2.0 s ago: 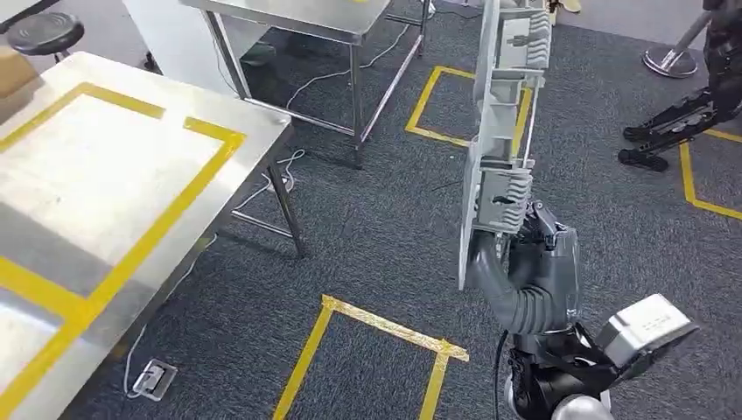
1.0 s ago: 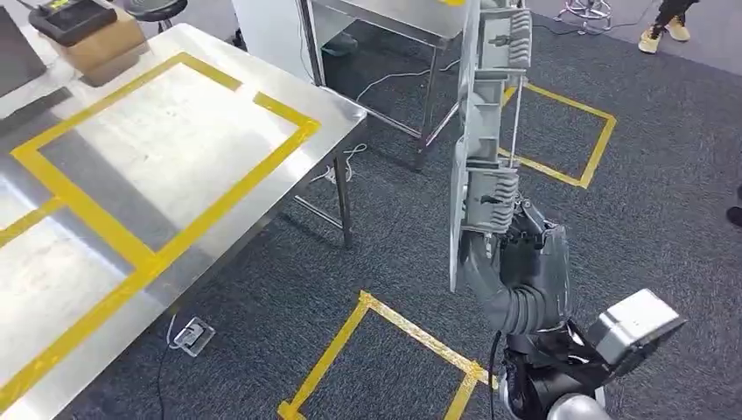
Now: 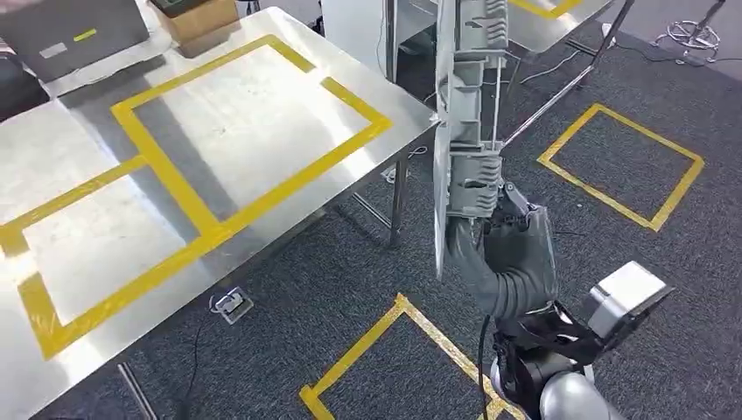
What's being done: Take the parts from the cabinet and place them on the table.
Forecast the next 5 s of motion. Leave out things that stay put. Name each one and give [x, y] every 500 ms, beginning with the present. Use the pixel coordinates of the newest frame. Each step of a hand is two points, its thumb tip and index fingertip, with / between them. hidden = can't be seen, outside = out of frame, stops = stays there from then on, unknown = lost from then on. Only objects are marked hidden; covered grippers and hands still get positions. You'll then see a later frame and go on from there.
gray plastic hubcap: [466, 93] [450, 96] [434, 98] [417, 101] [425, 100] [426, 100] [397, 98] [317, 133] [235, 186] [233, 201] [252, 197]
right robot hand: [457, 218]/[492, 183] [451, 219]/[484, 183] [445, 220]/[476, 183] [439, 220]/[468, 183] [439, 219]/[468, 182] [435, 217]/[462, 181] [391, 221]/[417, 185] [315, 242]/[336, 209] [249, 268]/[265, 236] [248, 277]/[261, 245] [263, 259]/[271, 230]

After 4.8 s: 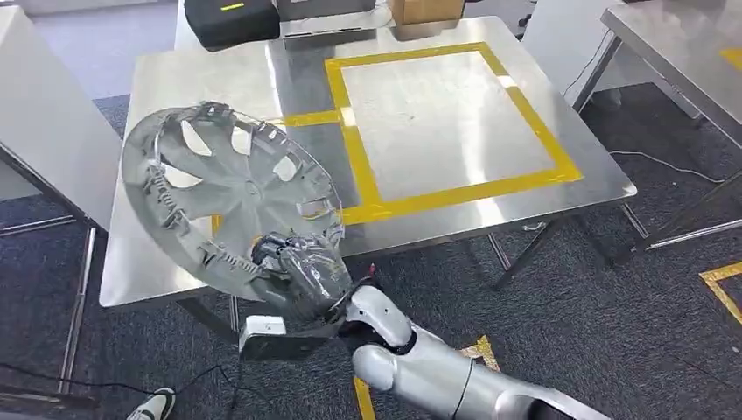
gray plastic hubcap: [232, 204] [282, 187] [300, 187] [366, 145] [377, 144] [419, 124] [482, 114] [492, 119] [472, 128] [455, 134] [442, 139]
right robot hand: [246, 278]/[260, 247] [289, 230]/[288, 204] [305, 233]/[304, 207] [358, 188]/[357, 160] [370, 185]/[368, 154] [406, 163]/[404, 133] [454, 151]/[453, 122] [463, 156]/[461, 127] [452, 164]/[450, 136] [434, 156]/[436, 118] [413, 137]/[422, 82]
human hand: outside [7, 44]/[3, 64] outside outside outside outside [189, 3]/[219, 1] [167, 8]/[202, 4] [149, 11]/[183, 6] outside outside

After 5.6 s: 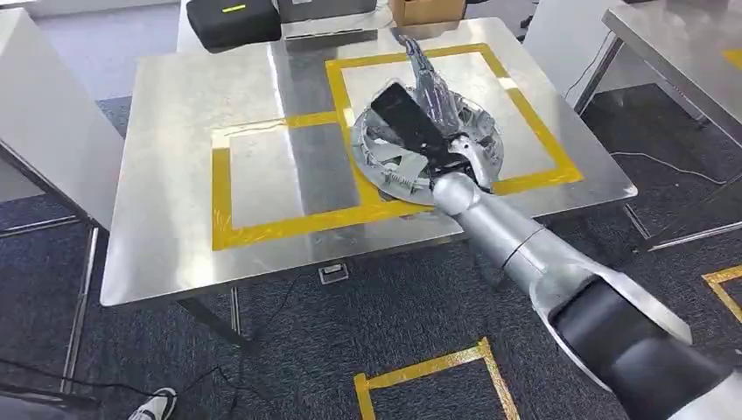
gray plastic hubcap: [427, 145] [434, 148] [437, 150] [434, 149] [432, 149] [432, 149] [439, 150] [442, 148] [437, 133] [450, 119] [451, 102]
black wired handheld controller: hidden hidden hidden hidden hidden hidden hidden [3, 335] [15, 309] [47, 267] [72, 234]
right robot hand: [388, 114]/[405, 38] [458, 139]/[537, 16] [662, 197]/[726, 51] [736, 253]/[740, 118] [731, 260]/[740, 136] [720, 250]/[740, 128] [717, 249]/[740, 129] [714, 250]/[740, 131] [709, 249]/[740, 130] [711, 258]/[740, 147] [664, 259]/[740, 183]
human hand: outside outside outside outside outside outside outside [9, 329]/[20, 335] [21, 303]/[33, 308] [58, 263]/[71, 267] [79, 232]/[93, 236]

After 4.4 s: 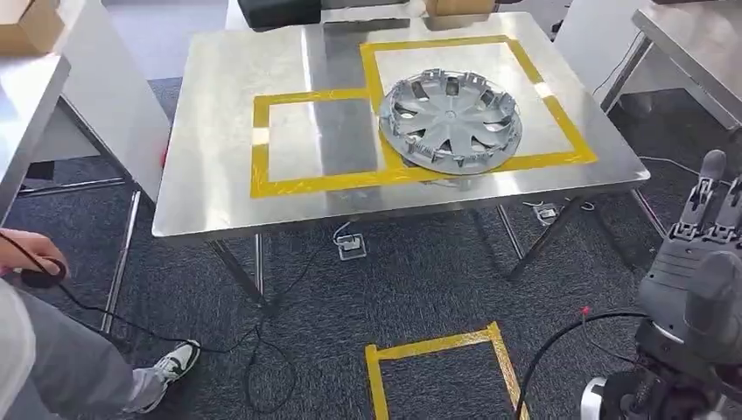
gray plastic hubcap: [450, 122] [451, 105] [438, 87] [425, 73] [412, 51] [402, 28] [401, 18] [396, 8] [420, 6] [483, 12] [570, 29]
black wired handheld controller: [42, 274] [67, 241] [74, 219] [85, 189] [93, 157] [102, 125] [122, 103] [127, 90] [155, 77] [222, 60] [305, 47]
right robot hand: [720, 258]/[740, 139] [674, 259]/[740, 176] [649, 249]/[740, 175] [625, 242]/[727, 164] [610, 239]/[712, 157] [603, 240]/[701, 155] [592, 235]/[694, 150] [577, 229]/[679, 142] [604, 236]/[675, 141] [653, 246]/[679, 146] [678, 252]/[682, 150]
human hand: [53, 269]/[66, 274] [75, 238]/[88, 242] [83, 216]/[93, 220] [95, 186]/[103, 188] [103, 154]/[110, 156] [111, 122]/[117, 127] [129, 99]/[135, 103] [134, 85]/[139, 89] [163, 73]/[168, 77] [229, 57]/[233, 61] [310, 44]/[315, 47]

